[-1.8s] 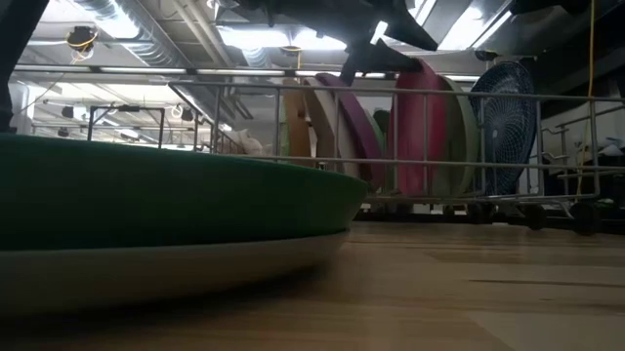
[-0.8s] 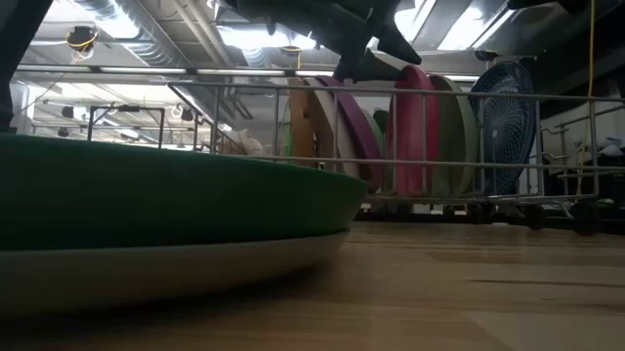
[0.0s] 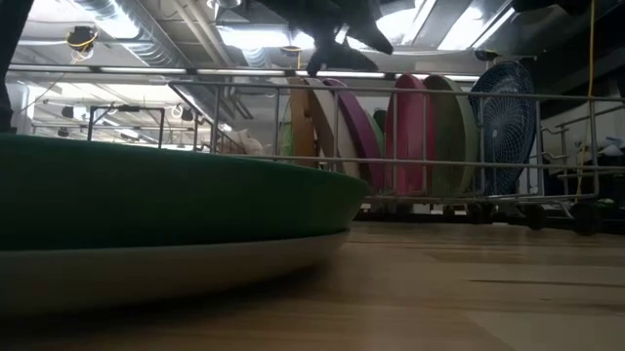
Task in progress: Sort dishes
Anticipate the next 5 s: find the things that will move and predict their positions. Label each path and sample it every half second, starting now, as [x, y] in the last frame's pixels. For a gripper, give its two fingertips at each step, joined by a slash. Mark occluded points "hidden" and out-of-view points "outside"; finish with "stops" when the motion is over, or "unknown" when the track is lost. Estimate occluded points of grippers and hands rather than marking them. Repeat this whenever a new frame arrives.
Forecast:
dark green plate: [151, 197] [151, 197] [151, 197] [152, 197] [154, 198] [164, 199] [163, 199] [162, 201] [160, 204] [157, 185] [158, 158]
light grey plate: [145, 265] [145, 265] [145, 265] [145, 265] [147, 265] [157, 261] [158, 260] [160, 258] [166, 253] [166, 246] [160, 242]
robot's left gripper: [376, 70]/[390, 54] outside outside outside outside outside outside outside outside outside outside
robot's right gripper: outside/[519, 1] outside outside/[541, 21] outside outside outside outside outside outside outside outside

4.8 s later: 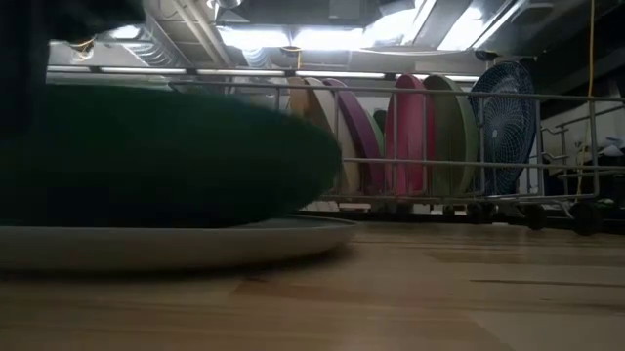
dark green plate: [158, 158] hidden hidden hidden [333, 6] [314, 73] [313, 102] [316, 113] [322, 113] [319, 120] [328, 112]
robot's left gripper: [14, 128]/[12, 128] outside outside outside outside [333, 16]/[333, 16] [324, 51]/[324, 51] [309, 60]/[309, 60] [319, 58]/[319, 58] [321, 69]/[321, 69] [326, 58]/[326, 58]

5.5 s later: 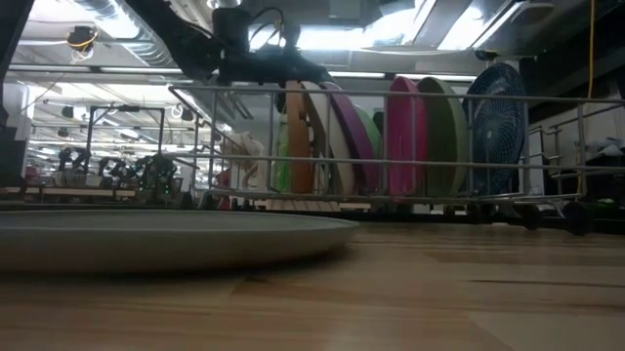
dark green plate: [325, 119] [307, 132] [332, 111] [333, 119] [341, 113] [338, 115] [328, 124] [318, 133] [314, 138] stops
robot's left gripper: [325, 73]/[325, 73] [325, 92]/[325, 92] [333, 63]/[333, 63] [337, 88]/[337, 88] [338, 86]/[338, 86] [342, 74]/[342, 74] [334, 75]/[334, 75] [329, 87]/[329, 87] [327, 103]/[328, 103] [321, 114]/[325, 105] [308, 111]/[310, 101]

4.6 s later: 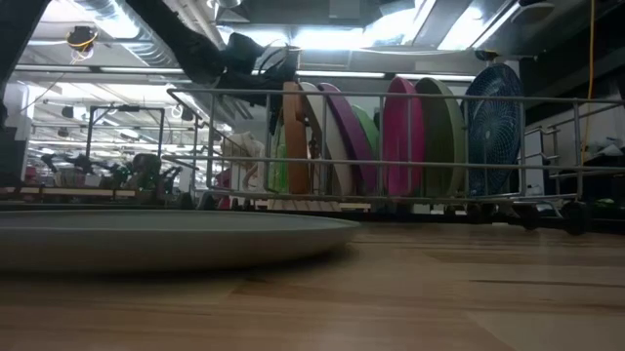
light grey plate: [160, 241] [160, 241] [160, 241] [160, 241] [166, 240] [172, 240] [176, 240] [178, 240] [178, 238] [176, 193] [176, 123]
robot's left gripper: [319, 114]/[322, 105] [309, 105]/[310, 94] [300, 17]/[297, 5] [235, 29]/[224, 13] [19, 48]/outside outside outside outside [6, 242]/outside [20, 245]/[16, 247] [40, 106]/[40, 106]
robot's right gripper: outside outside outside outside outside/[477, 18] outside/[468, 27] outside/[457, 24] outside/[471, 20] outside outside outside

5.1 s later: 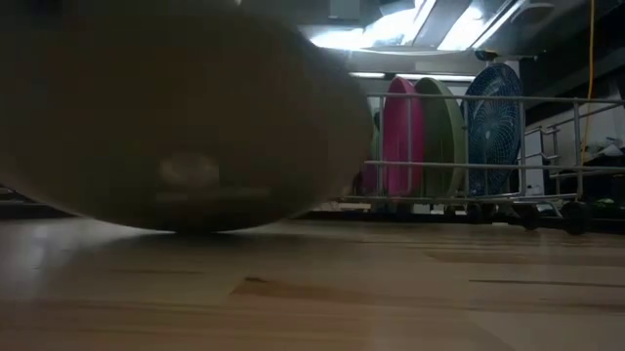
light grey plate: [176, 109] [262, 0] [263, 0] [261, 16] [264, 53] [270, 95] [278, 117] [281, 126] [287, 135] [291, 137] [295, 138]
robot's left gripper: [53, 13]/[53, 13] outside outside outside [260, 20]/[260, 20] [253, 37]/[253, 37] [263, 60]/[263, 60] [267, 71]/[267, 71] [277, 96]/[277, 94] [279, 115]/[282, 108] [283, 119]/[287, 111]

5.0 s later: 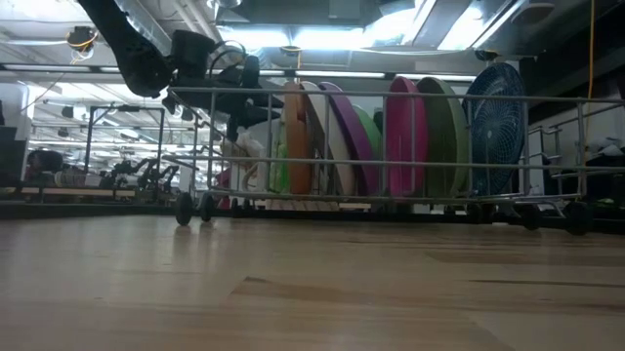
robot's left gripper: [283, 119]/[287, 111] [277, 86]/[280, 79] [214, 50]/[215, 45] [170, 85]/[170, 79] [167, 114]/[167, 109] [168, 110]/[168, 105] [168, 110]/[168, 104] [168, 109]/[168, 104] [170, 104]/[169, 99] [166, 117]/[167, 111] [158, 137]/[159, 131]
robot's right gripper: outside outside outside/[500, 4] [527, 6]/[529, 28] outside/[569, 27] outside/[577, 21] outside outside outside outside/[611, 37] outside

